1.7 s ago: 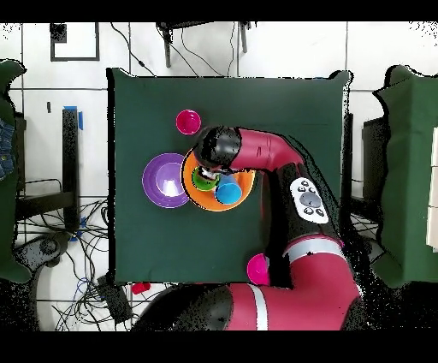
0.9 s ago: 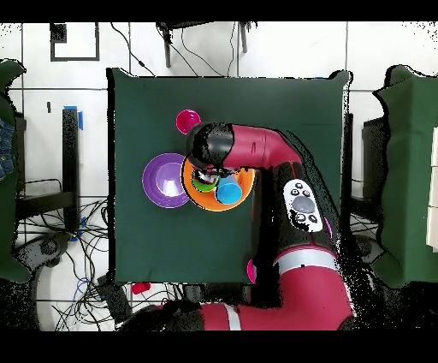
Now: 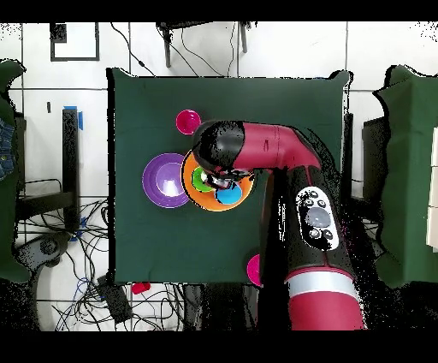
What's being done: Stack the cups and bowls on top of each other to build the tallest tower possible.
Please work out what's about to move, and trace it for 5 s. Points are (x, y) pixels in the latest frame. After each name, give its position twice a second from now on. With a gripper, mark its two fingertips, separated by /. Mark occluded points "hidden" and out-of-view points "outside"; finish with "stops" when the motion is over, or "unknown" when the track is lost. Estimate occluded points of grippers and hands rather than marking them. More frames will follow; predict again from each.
blue cup: (228, 190) (230, 189) (229, 190) (228, 190) (228, 190) (224, 191) (217, 191) stops
gripper: (221, 184)/(226, 171) (229, 186)/(234, 173) (230, 189)/(235, 175) (230, 188)/(235, 174) (235, 183)/(240, 170) (236, 181)/(241, 168) (229, 187)/(233, 174) (228, 186)/(233, 173) (228, 188)/(233, 175) (228, 191)/(233, 177) (225, 198)/(230, 184)

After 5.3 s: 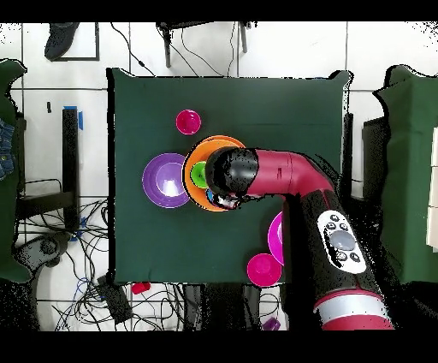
blue cup: (218, 194) (219, 194) (224, 194) (224, 194) (225, 193) (228, 186) (230, 185) (228, 189) stops
gripper: (224, 202)/(229, 189) (226, 199)/(231, 186) (227, 189)/(232, 176) (226, 189)/(231, 175) (226, 188)/(230, 175) (225, 179)/(230, 165) (221, 167)/(226, 153) (221, 163)/(226, 149) (225, 159)/(230, 145) (241, 171)/(246, 156) (275, 167)/(280, 152)

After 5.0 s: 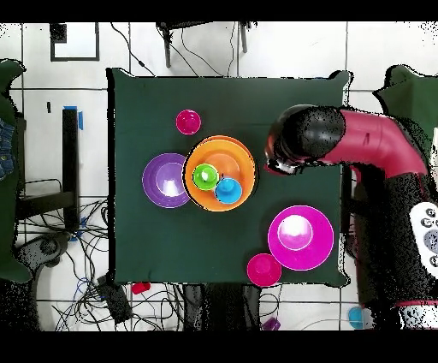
gripper: (279, 166)/(283, 152) (290, 164)/(293, 150) (288, 167)/(289, 153) (294, 176)/(295, 163) (298, 185)/(298, 172) (302, 188)/(303, 175) (310, 197)/(310, 184) (308, 207)/(309, 195) (303, 209)/(303, 197) (298, 204)/(299, 191) (297, 203)/(298, 191)

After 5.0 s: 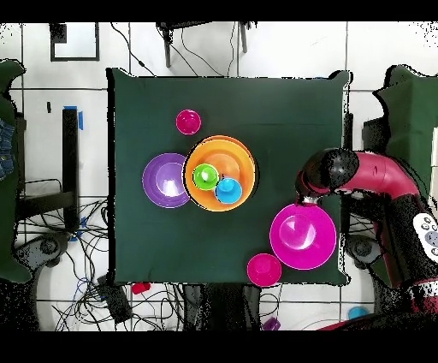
large magenta bowl: (302, 236) (304, 235) (306, 234) (307, 235) (304, 240) (297, 248) (298, 247) stops
wide pink cup: (264, 269) (264, 269) (264, 269) (264, 269) (262, 271) (254, 279) stops
gripper: (297, 203)/(298, 191) (297, 203)/(297, 191) (292, 202)/(293, 190) (294, 205)/(294, 193) (305, 206)/(305, 194) (317, 207)/(317, 195) (326, 205)/(326, 192) (327, 210)/(327, 197) (318, 228)/(318, 215) (313, 233)/(313, 221) (310, 229)/(311, 217)

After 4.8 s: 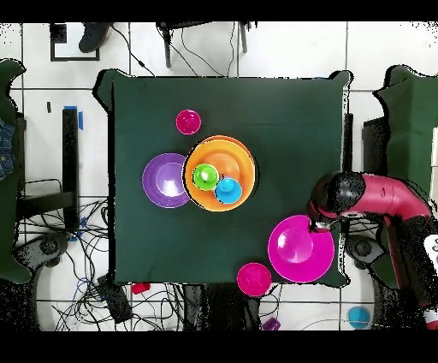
large magenta bowl: (300, 249) (300, 251) (300, 251) (300, 251) (300, 251) (299, 251) (300, 248) (299, 239) (283, 235) (286, 231) (277, 223)
gripper: (311, 230)/(311, 218) (310, 230)/(310, 217) (309, 230)/(310, 218) (307, 230)/(307, 217) (297, 227)/(297, 215) (294, 227)/(294, 227) (300, 223)/(300, 223) (299, 212)/(299, 212) (283, 206)/(283, 206) (284, 203)/(284, 203) (273, 193)/(273, 193)

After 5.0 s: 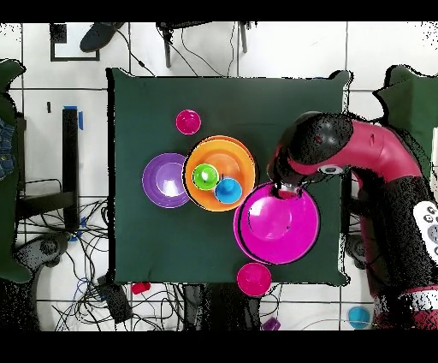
large magenta bowl: (277, 223) (248, 205) (227, 183) (223, 168) (223, 161) (228, 162) (228, 168) (220, 179) (215, 186) (212, 185) (208, 183)
gripper: (273, 193)/(273, 193) (243, 176)/(243, 176) (222, 152)/(222, 152) (218, 135)/(218, 135) (220, 126)/(220, 126) (225, 129)/(225, 129) (231, 136)/(231, 136) (223, 147)/(223, 147) (225, 158)/(225, 158) (227, 161)/(227, 161) (227, 161)/(227, 161)

